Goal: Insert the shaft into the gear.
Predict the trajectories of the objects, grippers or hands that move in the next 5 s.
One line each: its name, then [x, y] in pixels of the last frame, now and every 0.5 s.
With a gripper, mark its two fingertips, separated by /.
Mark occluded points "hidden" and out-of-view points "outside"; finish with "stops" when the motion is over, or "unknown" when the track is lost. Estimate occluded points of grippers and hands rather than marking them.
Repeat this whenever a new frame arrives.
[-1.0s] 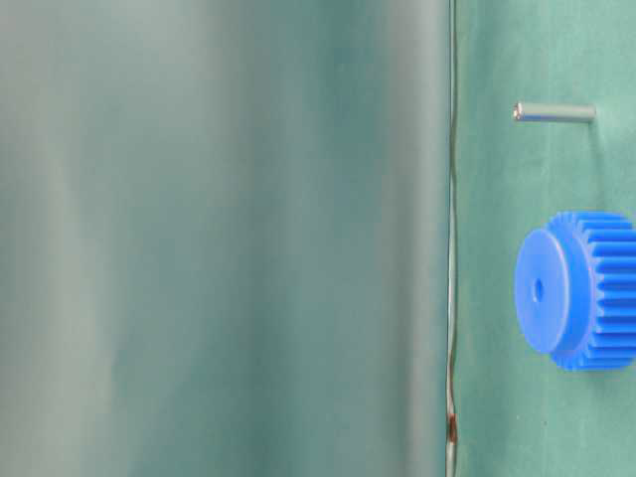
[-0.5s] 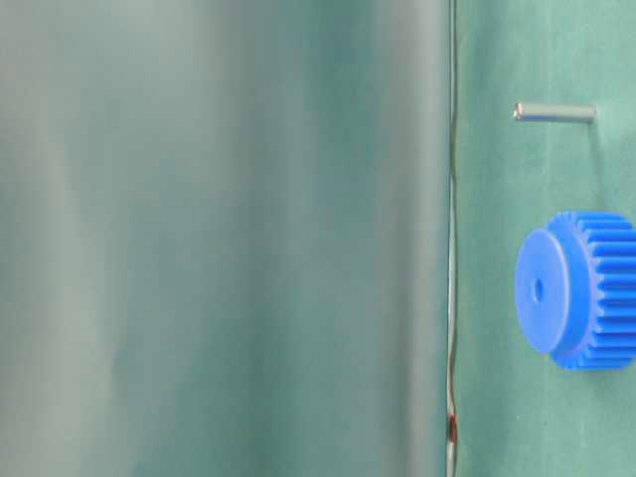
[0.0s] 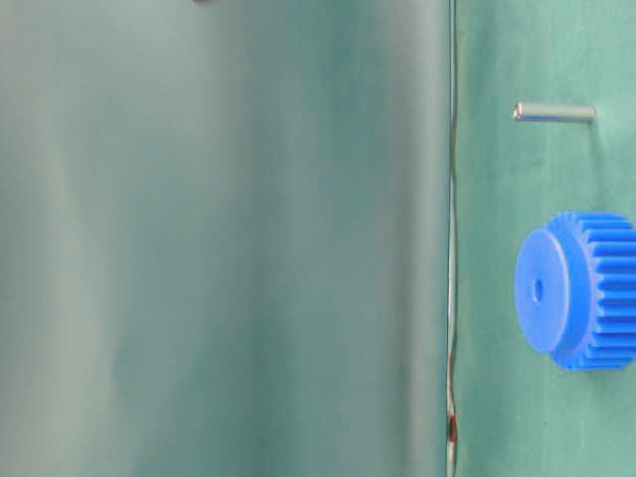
silver metal shaft: [555, 112] [555, 112] [555, 112] [554, 113] [554, 114] [482, 113] [459, 144] [455, 236] [456, 294] [519, 289] [535, 289]
black robot gripper: outside [434, 86]/[402, 94] [514, 106]/[473, 107] [527, 110]/[503, 110] [538, 112]/[527, 111] [465, 110]/[455, 110] [442, 140]/[432, 140] [438, 233]/[429, 232] [438, 291]/[429, 290] [503, 290]/[494, 288] [520, 288]/[511, 286]

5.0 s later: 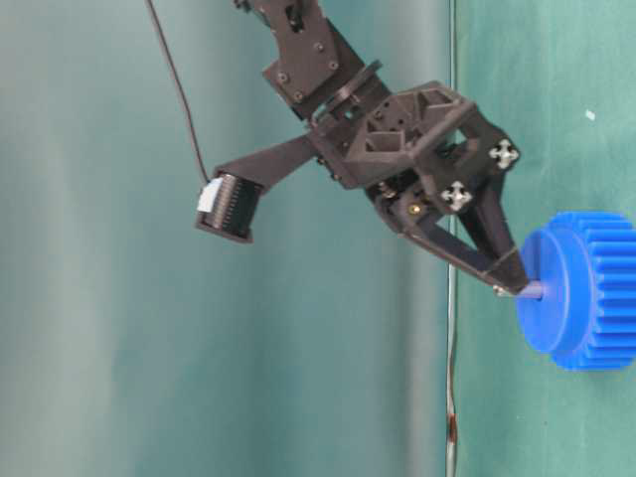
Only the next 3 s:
silver metal shaft: [536, 289] [543, 290] [551, 290] [560, 291] stops
black robot gripper: [521, 288]/[512, 286] [529, 289]/[520, 287] [538, 289]/[529, 287] [545, 292]/[510, 282] [470, 216]/[437, 215] [374, 118]/[350, 131] [278, 22]/[264, 48]

